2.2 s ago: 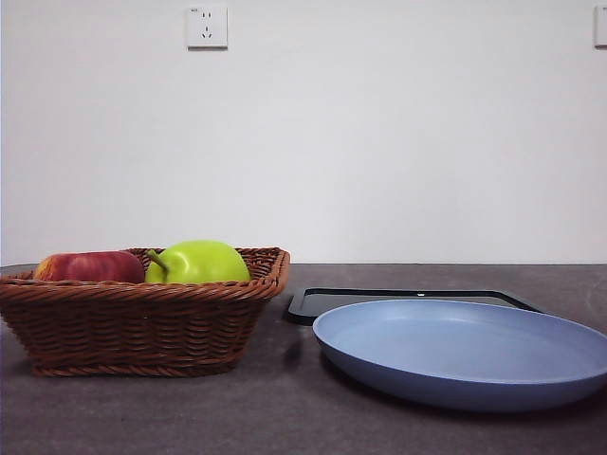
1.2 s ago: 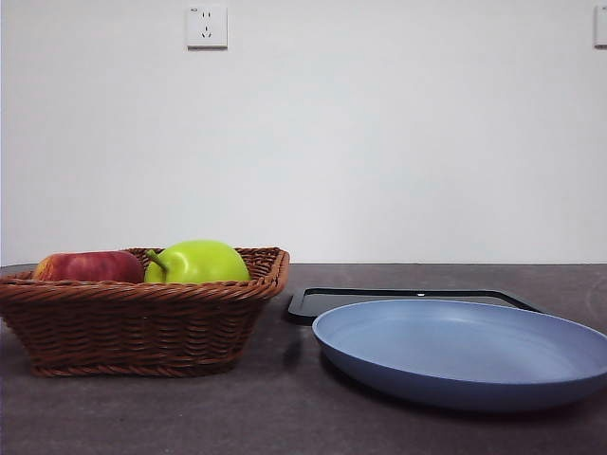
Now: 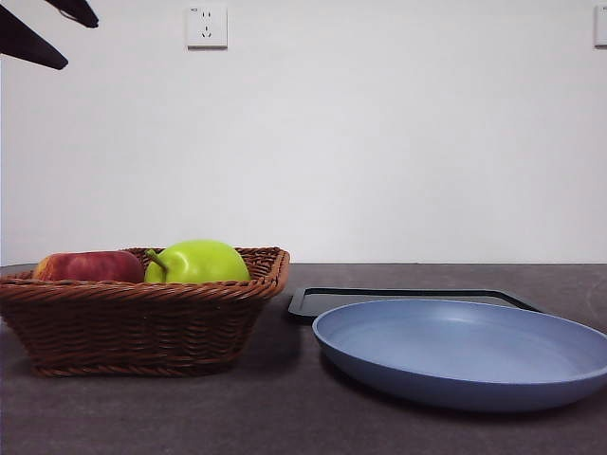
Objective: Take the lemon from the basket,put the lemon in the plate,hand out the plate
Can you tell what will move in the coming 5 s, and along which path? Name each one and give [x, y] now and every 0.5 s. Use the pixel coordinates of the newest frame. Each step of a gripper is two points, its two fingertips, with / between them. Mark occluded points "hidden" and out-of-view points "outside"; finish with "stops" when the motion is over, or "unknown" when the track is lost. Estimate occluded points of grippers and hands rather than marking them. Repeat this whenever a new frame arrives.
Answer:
blue plate: [467, 355] [467, 355] [463, 350] [506, 249] [518, 179] [512, 179] [455, 178] [433, 178] [434, 202] [425, 248] [417, 272]
yellow lemon: hidden hidden hidden hidden hidden hidden [272, 15] [429, 112] [443, 165] [429, 223] [417, 257]
left gripper: [66, 64]/[97, 25] [73, 65]/[108, 17] [75, 68]/[112, 20] [125, 141]/[178, 95] [184, 231]/[241, 219] [178, 255]/[233, 250] [246, 32]/[303, 14] [389, 135]/[492, 121] [363, 116]/[465, 108] [293, 7]/[365, 0] outside
right gripper: outside [552, 311]/[605, 309] [557, 344]/[572, 350] [604, 233]/[605, 245] outside outside [569, 171]/[584, 183] [545, 168]/[560, 181] [541, 194]/[555, 205] [519, 241]/[531, 249] [493, 266]/[509, 274]

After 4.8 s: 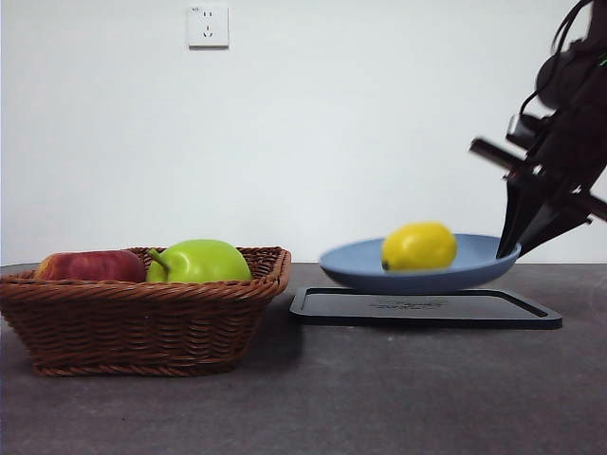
blue plate: [419, 264] [413, 285] [411, 293] stops
yellow lemon: [419, 249] [412, 269] [410, 277] stops
right gripper: [499, 258]/[510, 263] [482, 281]/[506, 294] [498, 190]/[518, 199] [528, 38]/[537, 41] outside outside outside outside outside outside outside

